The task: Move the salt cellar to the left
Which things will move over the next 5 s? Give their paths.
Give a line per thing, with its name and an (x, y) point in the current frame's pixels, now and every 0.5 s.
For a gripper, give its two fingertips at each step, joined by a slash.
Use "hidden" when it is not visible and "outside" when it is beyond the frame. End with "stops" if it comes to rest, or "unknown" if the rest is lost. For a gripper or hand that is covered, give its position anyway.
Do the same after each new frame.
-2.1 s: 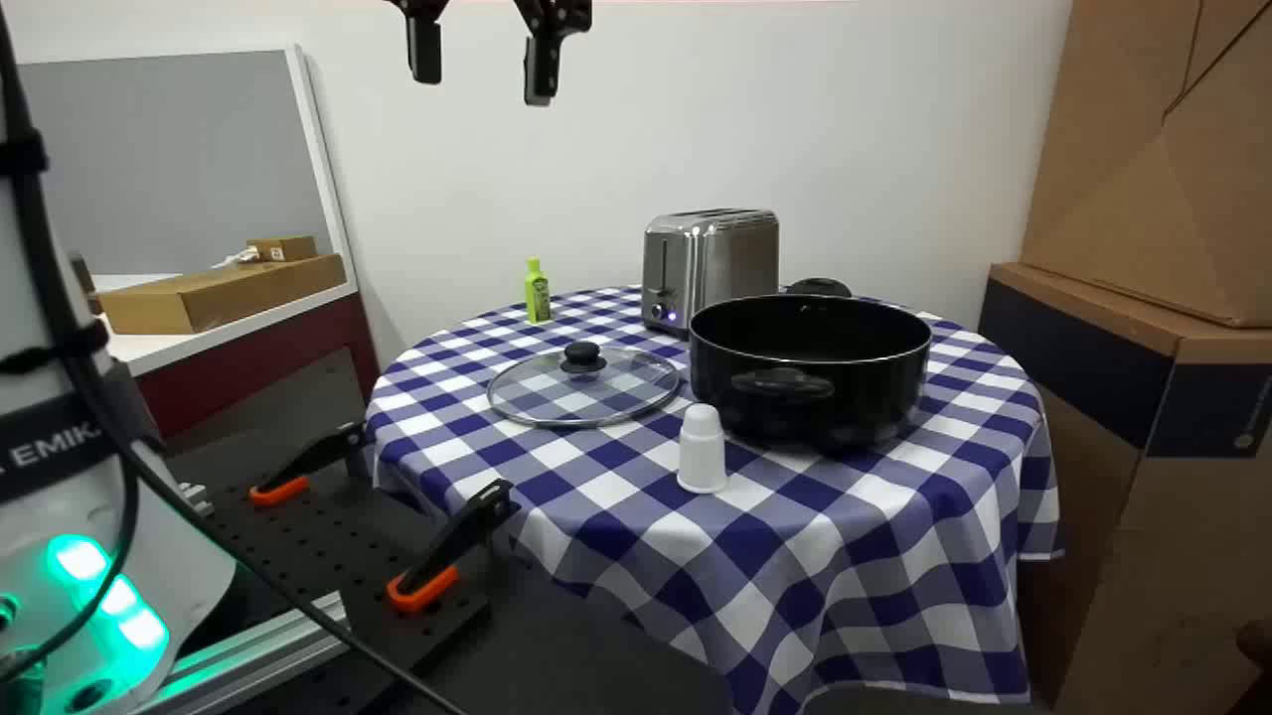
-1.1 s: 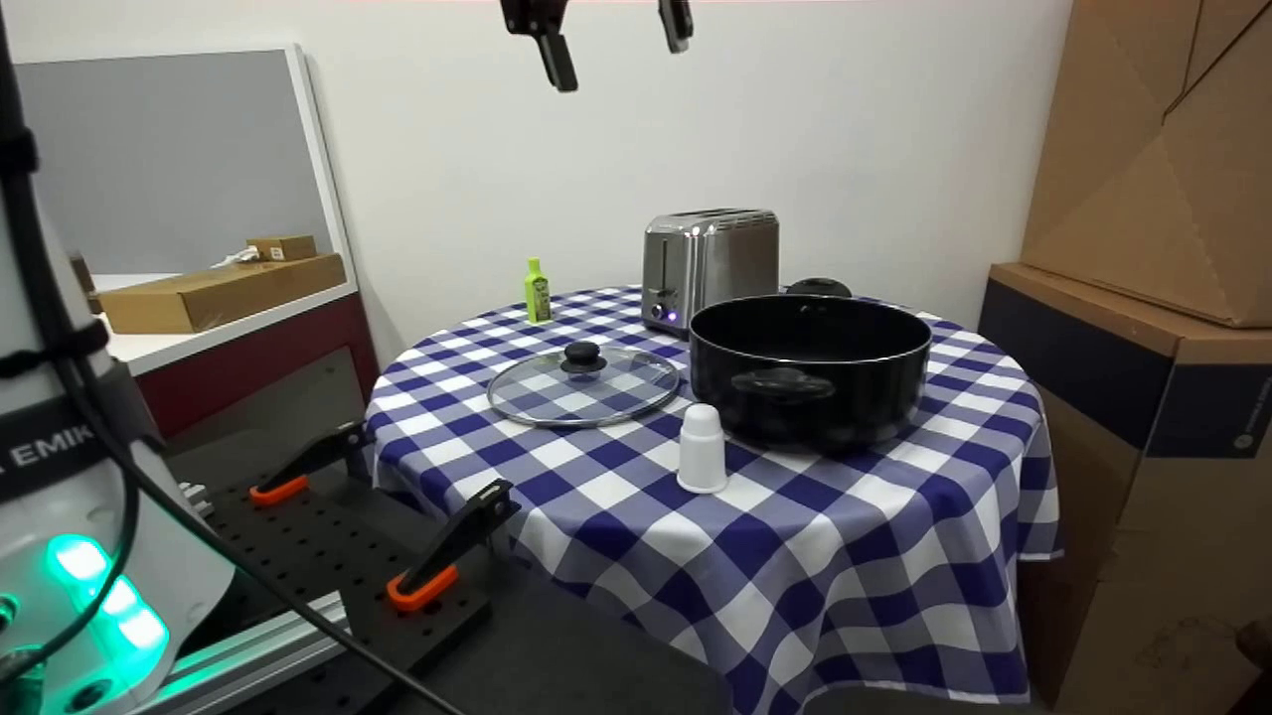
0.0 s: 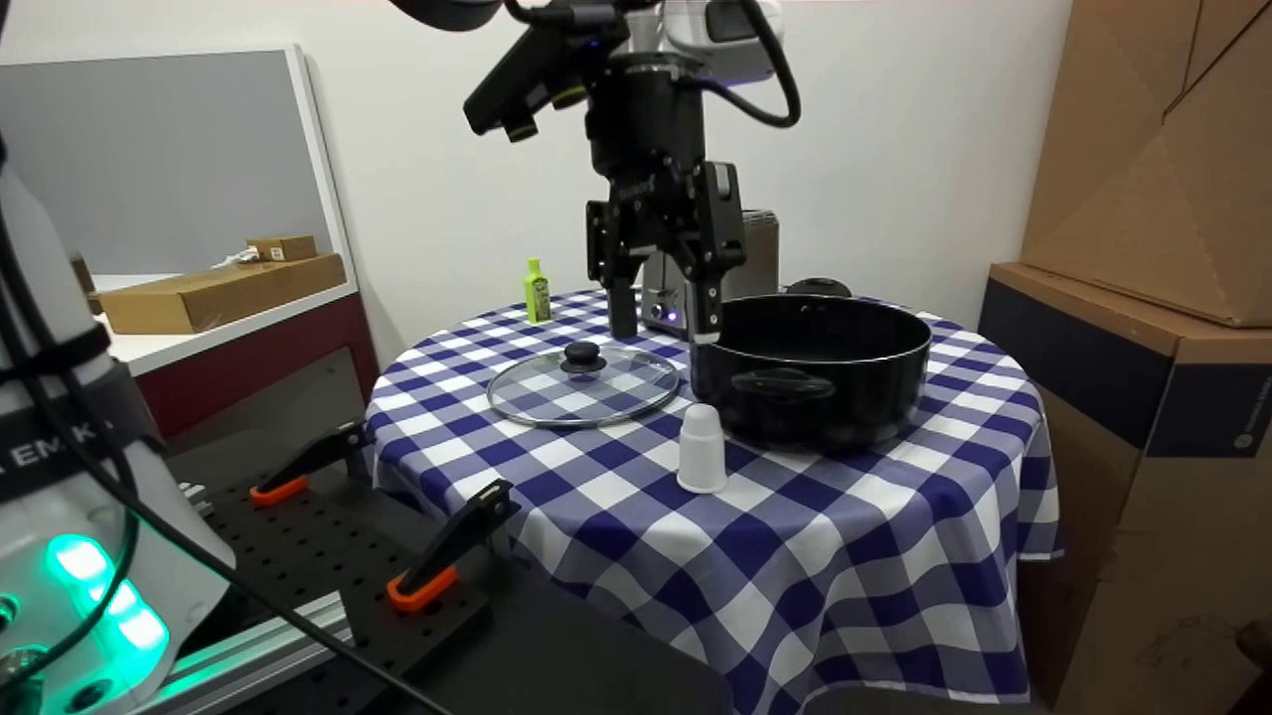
white salt cellar: (702, 449) (702, 449) (702, 449) (702, 449) (702, 449) (702, 449) (702, 449) (699, 447) (696, 445) (630, 404) (564, 364)
gripper: (702, 344)/(630, 340) (713, 396)/(644, 387) (724, 425)/(663, 409) (731, 411)/(673, 399) (727, 409)/(674, 399) (718, 412)/(672, 395) (728, 426)/(682, 405) (733, 430)/(693, 413) (715, 443)/(693, 433) (669, 415)/(647, 404) (601, 361)/(573, 358)

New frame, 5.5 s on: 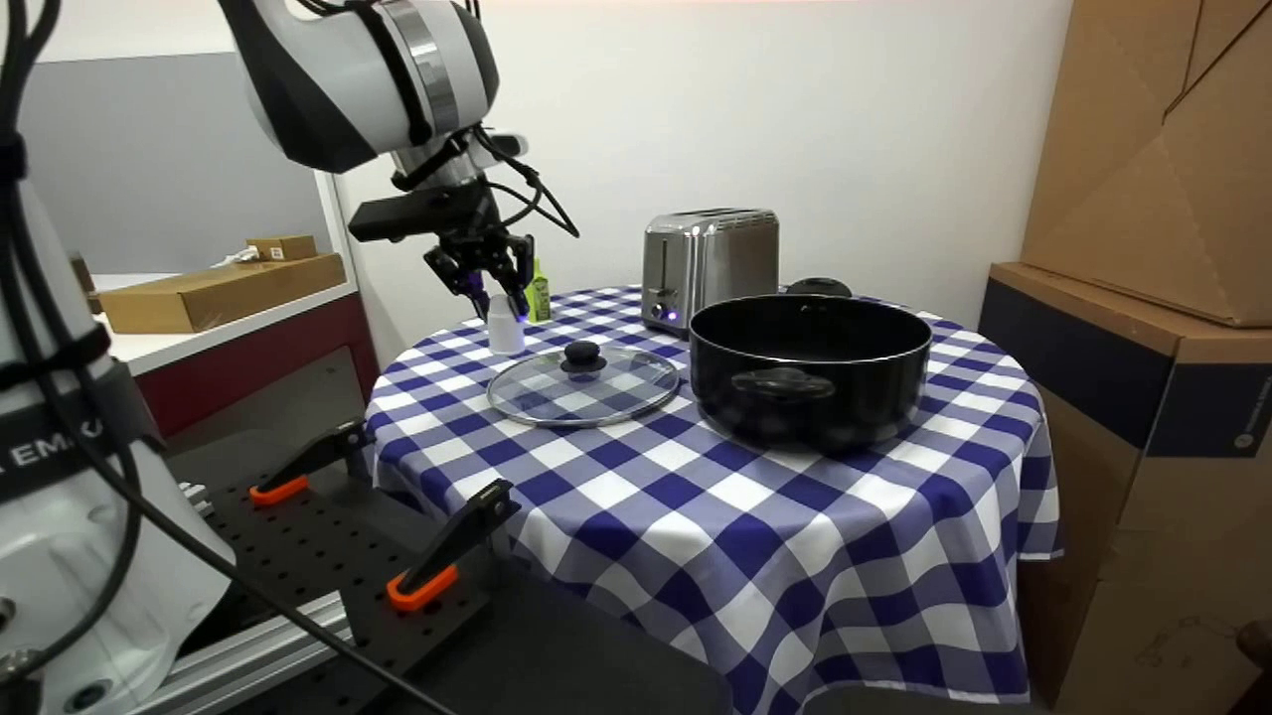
white salt cellar: (503, 326) (404, 285) (382, 179) (423, 208) (464, 237) (473, 267) (461, 300) (461, 323) stops
gripper: (522, 319)/(494, 321) (419, 281)/(391, 287) (397, 171)/(372, 181) (455, 142)/(433, 152) (490, 215)/(470, 222) (491, 279)/(472, 282) (475, 297)/(456, 298) (476, 324)/(457, 325) (480, 316)/(447, 319) (493, 274)/(454, 275) (497, 264)/(461, 262)

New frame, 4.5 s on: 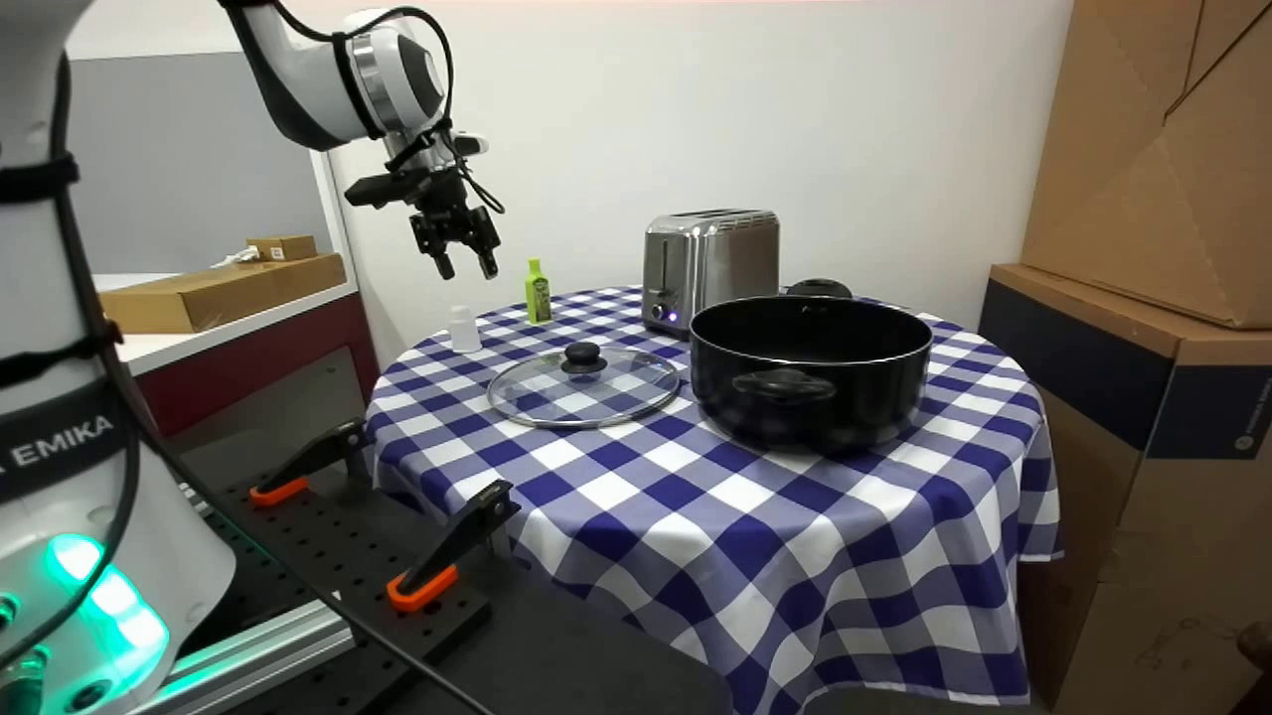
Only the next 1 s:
gripper: (492, 277)/(453, 277) (498, 265)/(462, 263) (519, 202)/(473, 205)

